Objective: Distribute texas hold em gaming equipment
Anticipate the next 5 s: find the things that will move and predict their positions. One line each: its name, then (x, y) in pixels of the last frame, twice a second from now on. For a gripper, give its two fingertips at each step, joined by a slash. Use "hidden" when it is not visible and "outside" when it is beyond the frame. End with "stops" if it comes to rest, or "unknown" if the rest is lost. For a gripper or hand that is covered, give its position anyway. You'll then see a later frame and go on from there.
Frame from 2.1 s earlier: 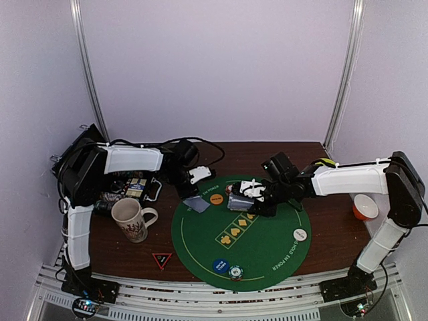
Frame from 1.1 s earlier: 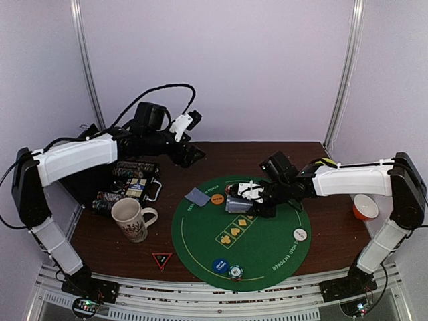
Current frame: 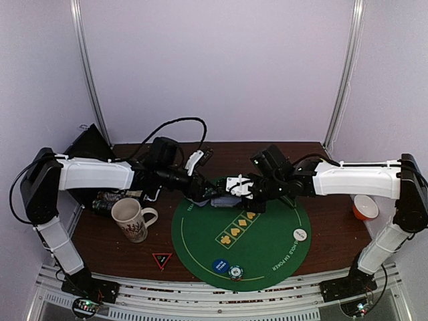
blue-backed playing card: (225, 198) (225, 197) (225, 196) (225, 196) (224, 196) (223, 195) (223, 193) (223, 193) (223, 194) (220, 190) (204, 195)
deck of blue-backed cards: (226, 199) (226, 197) (226, 197) (226, 197) (226, 197) (226, 197) (226, 197) (226, 197) (226, 197) (227, 193) (230, 185)
left gripper: (213, 198)/(222, 193) (214, 198)/(222, 193) (213, 197)/(219, 193) (212, 197)/(217, 194) (211, 196)/(214, 194) (209, 195)/(212, 192) (206, 192)/(210, 190) (208, 189)/(212, 185) (211, 189)/(214, 186) (208, 184)/(210, 182) (190, 193)/(192, 191)
right gripper: (219, 188)/(221, 196) (219, 187)/(221, 195) (219, 187)/(221, 195) (219, 187)/(221, 195) (219, 187)/(221, 195) (219, 187)/(221, 195) (219, 187)/(221, 195) (219, 187)/(221, 195) (219, 187)/(221, 195) (220, 183)/(222, 191) (223, 175)/(225, 183)

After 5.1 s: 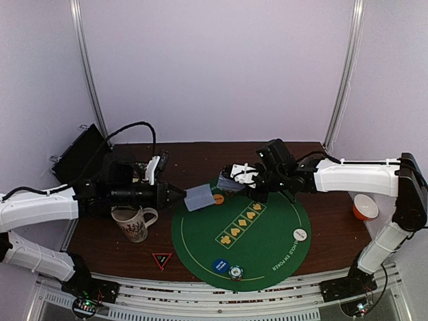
blue-backed playing card: (199, 197) (203, 241) (202, 260) (196, 269) stops
blue-backed playing card: (231, 181) (235, 177) (238, 176) (240, 175) (239, 178) (234, 180) (228, 183) (224, 181) (221, 183) stops
deck of blue-backed cards: (231, 183) (235, 177) (238, 176) (240, 176) (239, 178) (234, 181) (228, 184) (224, 182) (221, 184) stops
left gripper: (185, 195)/(187, 193) (191, 241)/(191, 239) (191, 264)/(190, 261) (185, 275)/(184, 272) (187, 279)/(186, 272) (196, 233)/(197, 224) (206, 169)/(211, 161) (196, 160)/(201, 155) (206, 182)/(214, 176) (210, 186)/(218, 180) (210, 185)/(217, 180)
right gripper: (224, 173)/(226, 181) (227, 169)/(229, 177) (231, 169)/(233, 176) (234, 169)/(235, 176) (233, 171)/(234, 178) (228, 173)/(230, 181) (222, 176)/(224, 183) (219, 174)/(220, 182) (215, 174)/(216, 182) stops

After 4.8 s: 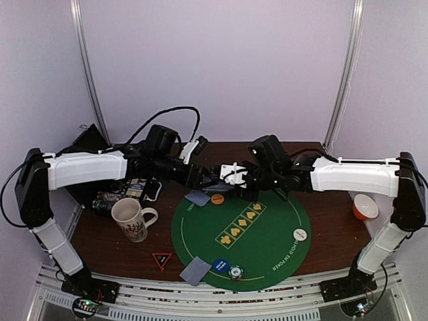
left gripper: (211, 185)/(218, 180) (209, 185)/(214, 181) (207, 182)/(211, 179) (208, 180)/(211, 178) (206, 177)/(209, 174) (208, 177)/(211, 174) (210, 181)/(213, 178) (207, 177)/(210, 174) (207, 177)/(209, 174) (206, 176)/(208, 173) (205, 174)/(207, 171)

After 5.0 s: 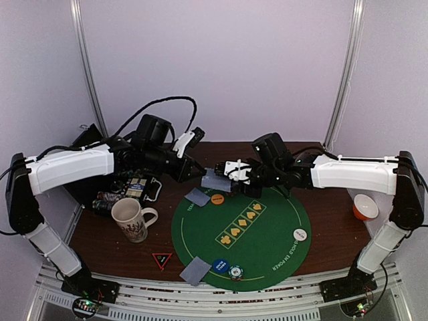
blue-backed playing card: (217, 180) (217, 180) (218, 180) (218, 179) (218, 179) (218, 179) (212, 167) (181, 150) (192, 182) (194, 190) (193, 191)
deck of blue-backed cards: (222, 180) (222, 180) (222, 179) (223, 178) (223, 178) (223, 178) (225, 176) (228, 171) stops
left gripper: (205, 174)/(207, 171) (207, 175)/(209, 172) (208, 173)/(211, 170) (209, 175)/(212, 172) (208, 177)/(212, 174) (208, 178)/(210, 175) (201, 165)/(203, 163) (172, 147)/(173, 145) (184, 178)/(186, 176) (187, 186)/(189, 183) (185, 188)/(189, 185)
right gripper: (216, 171)/(218, 179) (216, 171)/(218, 179) (216, 170)/(218, 178) (217, 169)/(219, 177) (217, 169)/(219, 177) (217, 169)/(219, 177) (219, 167)/(221, 175) (223, 162)/(224, 171) stops

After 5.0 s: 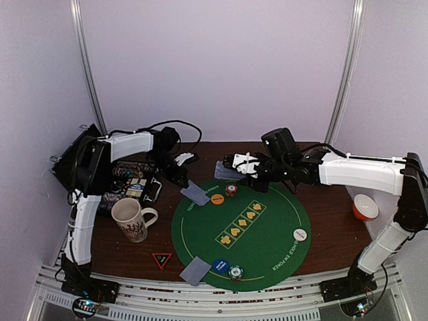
blue-backed playing card: (229, 171) (229, 171) (228, 173) (224, 176) (223, 179) (222, 179) (221, 178) (221, 178) (221, 178) (219, 178) (218, 176)
deck of blue-backed cards: (229, 171) (229, 171) (228, 174) (224, 177) stops
left gripper: (185, 188)/(189, 185) (183, 183)/(190, 183) (185, 154)/(196, 148) (209, 178)/(214, 172) (220, 181)/(225, 175) (216, 179)/(220, 174) (212, 177)/(215, 173) (213, 178)/(216, 175) (214, 179)/(218, 176) (213, 175)/(215, 173) (209, 170)/(211, 168)
right gripper: (224, 162)/(225, 171) (224, 162)/(225, 171) (223, 165)/(224, 173) (219, 168)/(220, 176) stops

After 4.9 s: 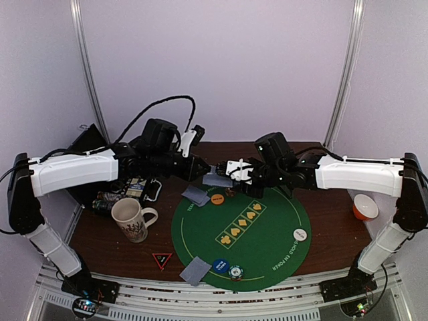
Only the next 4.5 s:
blue-backed playing card: (218, 177) (217, 175) (201, 189) (197, 239) (190, 262) (186, 262) (188, 263) (190, 265) stops
deck of blue-backed cards: (223, 179) (223, 179) (226, 172) (228, 166) stops
left gripper: (209, 171)/(211, 168) (205, 169)/(207, 167) (189, 186)/(191, 184) (186, 240)/(186, 236) (180, 264)/(179, 261) (177, 265)/(175, 262) (179, 266)/(177, 263) (180, 269)/(178, 266) stops
right gripper: (217, 170)/(219, 178) (217, 170)/(219, 178) (219, 164)/(221, 171) (220, 158)/(222, 166) stops

